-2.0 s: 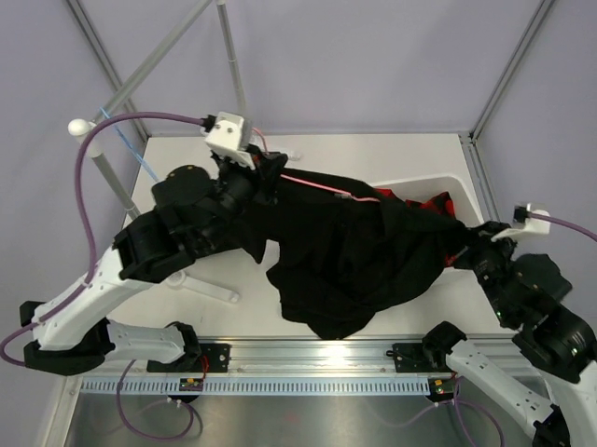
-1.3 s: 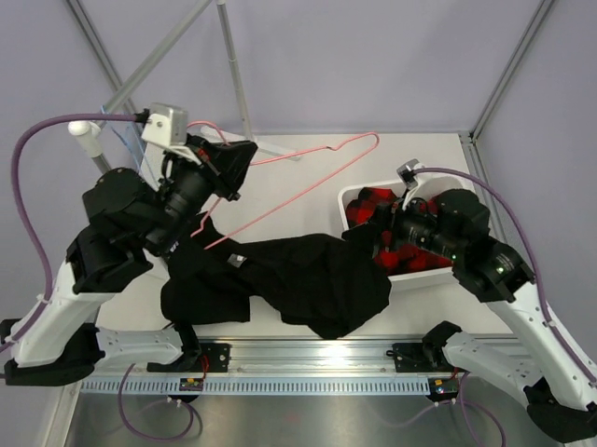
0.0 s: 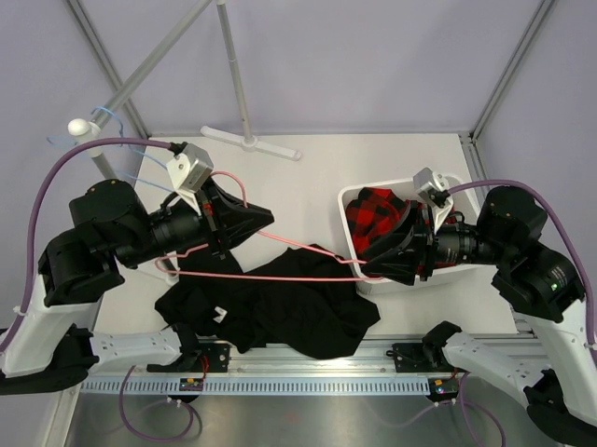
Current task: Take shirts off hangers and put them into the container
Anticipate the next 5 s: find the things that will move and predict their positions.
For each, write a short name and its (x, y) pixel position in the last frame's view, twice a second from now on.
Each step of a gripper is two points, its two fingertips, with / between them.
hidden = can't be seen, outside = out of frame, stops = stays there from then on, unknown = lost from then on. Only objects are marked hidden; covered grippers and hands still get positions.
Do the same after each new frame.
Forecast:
black shirt: (271, 298) (271, 298) (271, 298) (271, 298) (273, 298) (275, 298) (278, 284) (289, 232) (313, 210) (317, 229) (319, 228)
pink wire hanger: (258, 249) (289, 198) (334, 124) (290, 104) (237, 104) (189, 108) (177, 132) (163, 128) (168, 126) (171, 126) (175, 127)
robot's left gripper: (271, 214)/(273, 217) (218, 186)/(253, 205) (253, 222)/(290, 237) (241, 282)/(275, 291) (251, 305)/(283, 314) (278, 316)/(282, 317) (283, 281)/(284, 281) (321, 161)/(322, 161) (357, 161)/(358, 162) (375, 190)/(375, 191) (367, 169)/(380, 191)
robot's right gripper: (361, 265)/(362, 252) (368, 235)/(368, 235) (398, 183)/(398, 183) (342, 149)/(342, 149) (298, 135)/(298, 135) (250, 130)/(250, 130) (258, 169)/(279, 145) (393, 171)/(429, 154) (338, 230)/(363, 206) (327, 213)/(351, 187) (334, 200)/(335, 199)

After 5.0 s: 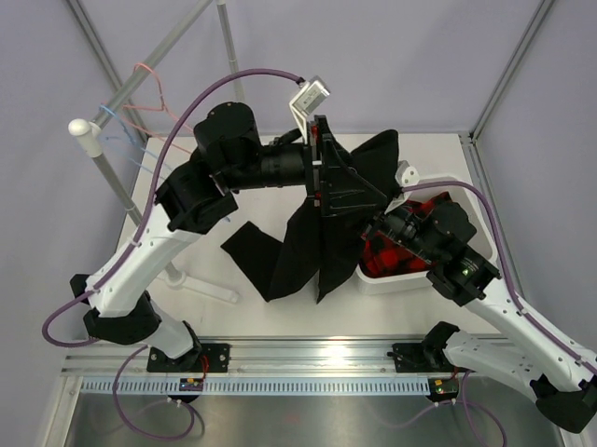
black shirt: (319, 228) (391, 156) (429, 125) (425, 143) (420, 162) (406, 202) (398, 224) stops
robot's left gripper: (373, 173)/(384, 194) (255, 174)/(281, 194) (278, 232)/(300, 243) (279, 234)/(301, 244) (276, 241)/(298, 251) (278, 253)/(299, 263) (276, 259)/(295, 270) (271, 264)/(294, 276) (264, 259)/(292, 271) (241, 226)/(269, 242) (238, 240)/(262, 258)
robot's right gripper: (333, 200)/(334, 199) (391, 127)/(393, 126) (528, 46)/(531, 46) (523, 40)/(526, 41) (449, 127)/(451, 127) (425, 191)/(426, 191) (397, 223)/(398, 224) (388, 228)/(420, 242) (391, 228)/(426, 238) (426, 224)/(453, 217) (414, 256)/(437, 224)

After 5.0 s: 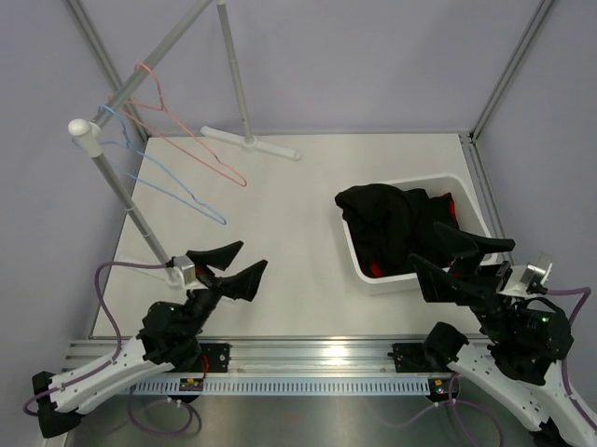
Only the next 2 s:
robot's left gripper: (241, 242)/(264, 259) (215, 231)/(232, 250) (187, 230)/(189, 256) (188, 231)/(188, 257) (213, 231)/(223, 243)
robot's right gripper: (412, 252)/(435, 222) (389, 258)/(413, 227) (371, 276)/(389, 241) (386, 269)/(406, 236) (393, 237)/(418, 225)

